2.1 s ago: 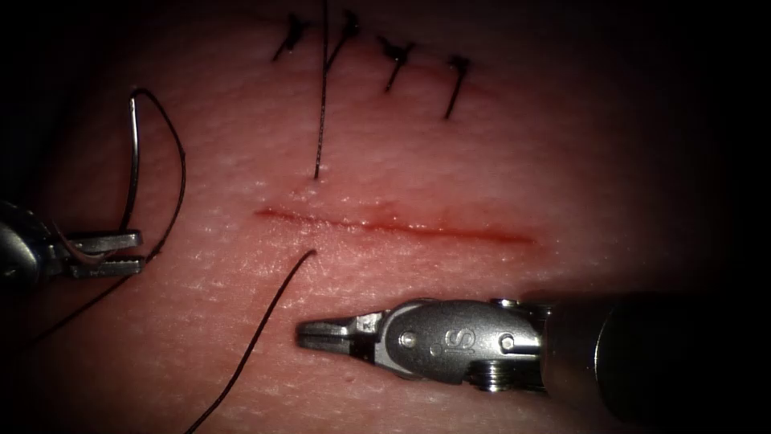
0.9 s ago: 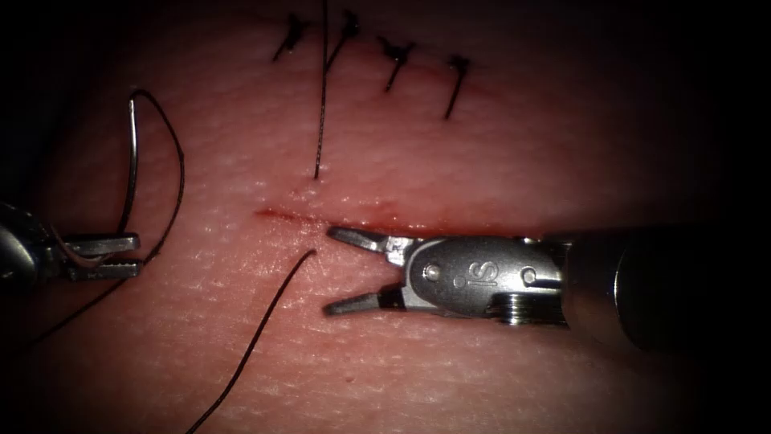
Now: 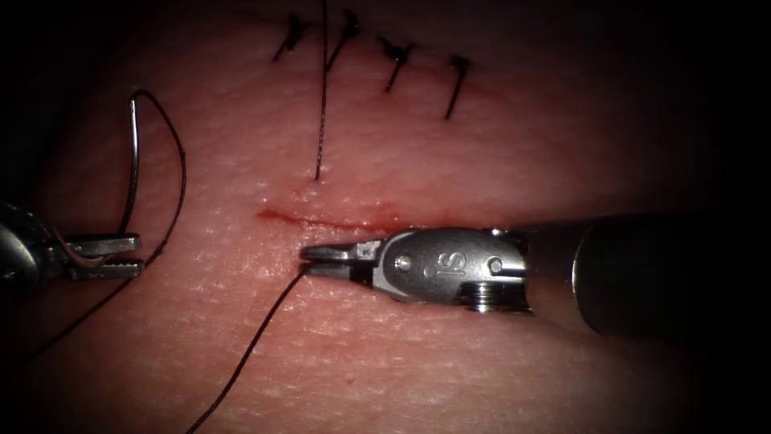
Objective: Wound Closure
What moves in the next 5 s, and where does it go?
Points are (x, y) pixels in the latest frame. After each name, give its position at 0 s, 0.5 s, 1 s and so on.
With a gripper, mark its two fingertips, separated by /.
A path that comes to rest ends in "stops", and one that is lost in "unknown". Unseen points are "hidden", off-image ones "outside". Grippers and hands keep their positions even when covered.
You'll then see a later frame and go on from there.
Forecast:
black suture thread: (293, 278) (305, 276) (311, 282) (309, 285) (308, 286) (309, 282) (318, 275) stops
right gripper: (301, 253)/(301, 268) (307, 251)/(307, 265) (296, 309)/(295, 322) (292, 407)/(290, 422) outside outside outside outside (478, 255)/(484, 336) (382, 213)/(386, 291) (324, 204)/(325, 282)

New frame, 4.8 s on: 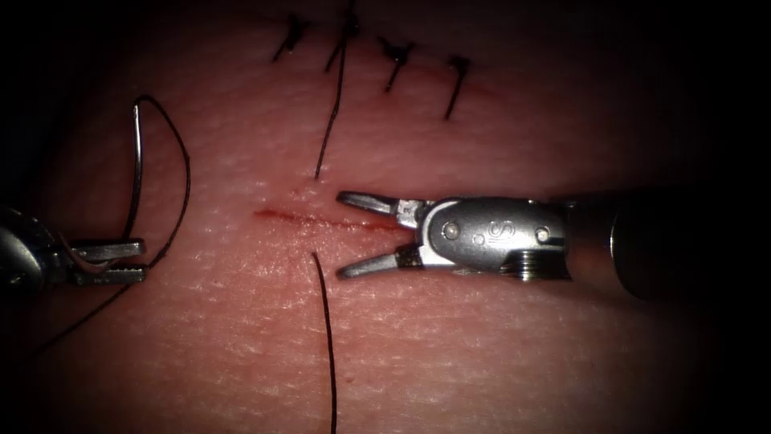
black suture thread: (318, 275) (318, 275) (328, 272) (325, 277) (315, 299) (315, 319) stops
right gripper: (337, 195)/(337, 275) (305, 217)/(306, 293) (304, 247)/(304, 263) (298, 256)/(298, 271) (306, 368)/(306, 384) (310, 425)/(310, 428) (295, 415)/(299, 432) (396, 349)/(398, 409) (452, 246)/(440, 320) (398, 158)/(369, 207) (350, 153)/(314, 190)

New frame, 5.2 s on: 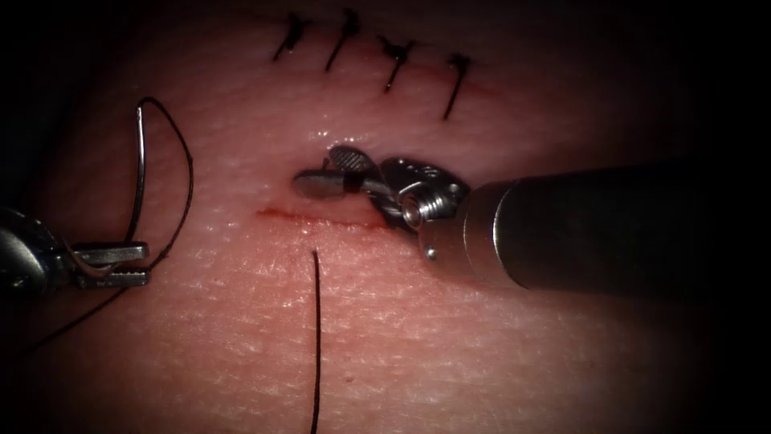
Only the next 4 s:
black suture thread: (318, 316) (318, 316) (318, 316) (318, 313) (317, 306) (318, 299) (316, 295) stops
right gripper: (330, 151)/(293, 183) (321, 148)/(284, 178) (312, 152)/(289, 171) (298, 145)/(294, 151) (298, 116)/(294, 122) (304, 97)/(301, 102) (309, 82)/(306, 87) (312, 73)/(309, 78) (311, 70)/(307, 75)

